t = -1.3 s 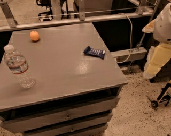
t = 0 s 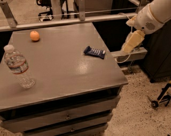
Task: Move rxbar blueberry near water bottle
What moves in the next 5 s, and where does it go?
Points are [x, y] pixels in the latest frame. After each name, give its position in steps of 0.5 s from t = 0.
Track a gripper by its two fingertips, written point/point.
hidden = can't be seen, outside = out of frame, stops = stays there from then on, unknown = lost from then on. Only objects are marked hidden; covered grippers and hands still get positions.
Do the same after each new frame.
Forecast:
blue rxbar snack bar: [95, 53] [95, 53] [95, 53] [95, 52] [95, 52] [95, 51] [93, 50] [91, 47] [84, 47] [72, 50] [62, 57]
robot gripper: [123, 54]/[127, 23] [114, 54]/[119, 27] [104, 53]/[111, 31] [98, 53]/[104, 35] [96, 54]/[99, 41] [93, 54]/[95, 47] [92, 52]/[92, 47] [90, 50]/[91, 44] [82, 50]/[83, 44] [70, 53]/[71, 47] [60, 60]/[61, 53]

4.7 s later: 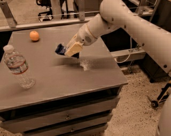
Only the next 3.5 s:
blue rxbar snack bar: [67, 52] [59, 59] [53, 65] [49, 69] [46, 71] stops
robot gripper: [66, 55]/[67, 49] [58, 63]/[59, 56] [52, 69]/[53, 61] [47, 73]/[48, 65] [44, 75]/[45, 67] [44, 77]/[45, 64] [48, 81]/[50, 54] [63, 71]/[67, 40]

